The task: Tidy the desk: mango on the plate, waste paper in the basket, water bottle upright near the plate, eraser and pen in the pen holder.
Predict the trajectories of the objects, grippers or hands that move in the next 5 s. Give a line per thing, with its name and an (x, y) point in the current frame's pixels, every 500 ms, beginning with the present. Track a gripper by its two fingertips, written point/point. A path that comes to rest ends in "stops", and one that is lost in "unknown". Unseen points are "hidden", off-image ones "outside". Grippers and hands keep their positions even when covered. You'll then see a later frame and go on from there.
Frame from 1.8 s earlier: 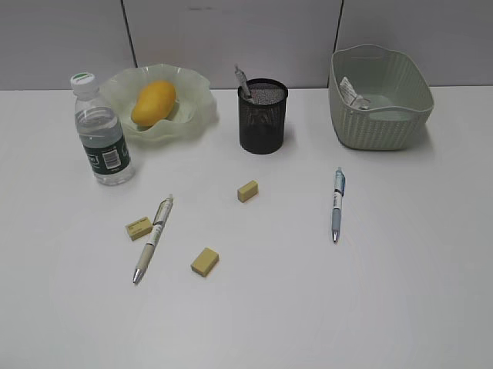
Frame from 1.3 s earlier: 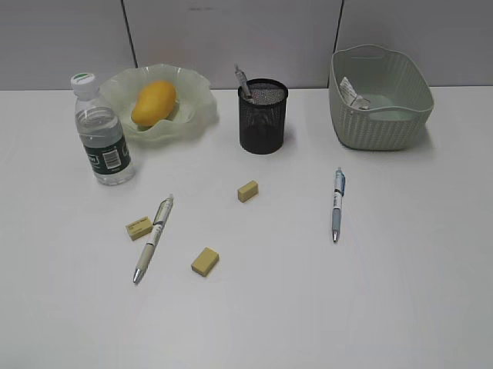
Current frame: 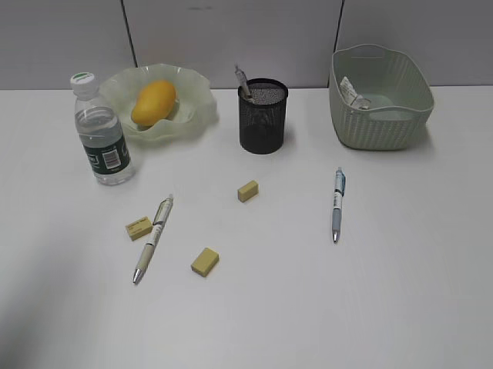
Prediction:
beige pen: (153, 238) (153, 238) (153, 238) (153, 238) (153, 238) (153, 239) (156, 240) (160, 241) (174, 203) (207, 134) (234, 79)
robot's left gripper: outside (77, 209)/(116, 212) (128, 195)/(163, 201) (148, 203)/(177, 208) (156, 207)/(183, 212) (154, 210)/(179, 215) (158, 213)/(168, 215) (167, 215)/(176, 216) (168, 199)/(178, 200) (204, 109)/(214, 110) (242, 12)/(252, 11)

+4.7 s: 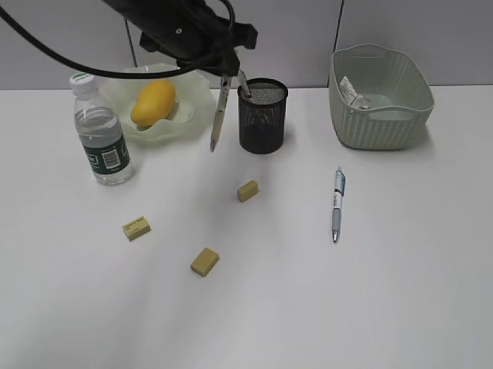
beige pen: (222, 105) (244, 58) (266, 18) (269, 47) (268, 68) (262, 103) stops
robot's left gripper: (227, 65)/(236, 65) outside outside (267, 23)/(275, 23) (267, 47)/(275, 47) (258, 59)/(283, 60) (252, 58)/(285, 60) (230, 28)/(267, 30) (127, 8)/(167, 8) (1, 16)/(43, 14) outside/(15, 33)

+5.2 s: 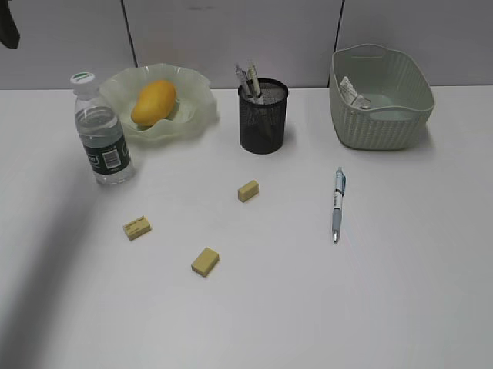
robot's left gripper: outside/(10, 39) outside outside outside stops

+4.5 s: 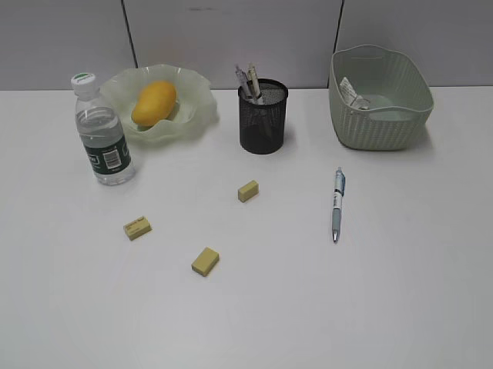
blue and white pen: (338, 204) (338, 204) (338, 204) (338, 204) (338, 204) (338, 204) (338, 204) (341, 205) (357, 207) (356, 186) (321, 129)
robot's right gripper: outside outside outside (389, 115)/(435, 125) (339, 169)/(377, 176) (327, 185)/(362, 193) (322, 204)/(356, 210) (330, 210)/(358, 214) (350, 215)/(359, 216) (350, 189)/(359, 189) (319, 137)/(327, 136)

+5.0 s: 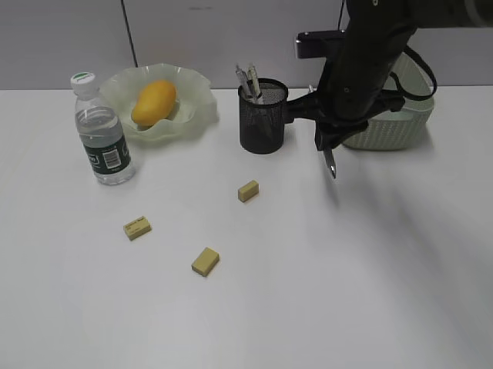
blue and white pen: (323, 131) (307, 96) (294, 41) (281, 9) (270, 23) (264, 51) (262, 70) (262, 75) (262, 75) (262, 94) (265, 104)
robot's right gripper: (321, 142)/(329, 141) (300, 115)/(307, 113) (292, 46)/(300, 43) outside (267, 35)/(274, 32) (264, 64)/(271, 62) (263, 83)/(269, 81) (262, 90)/(269, 88) (262, 90)/(269, 88) (258, 91)/(273, 87) (259, 82)/(278, 77)

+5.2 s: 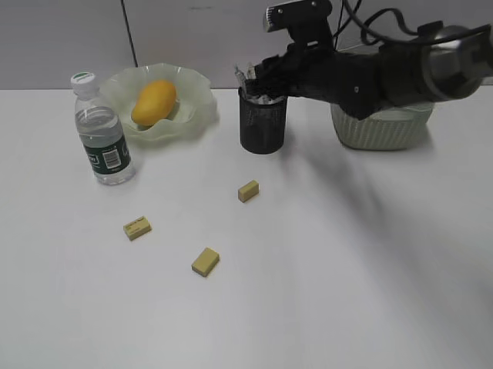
robot's right gripper: (261, 69)/(281, 64) (284, 47)/(303, 42) (343, 17)/(366, 15) (448, 38)/(473, 38) (453, 38)/(491, 37) (470, 23)/outside outside outside stops

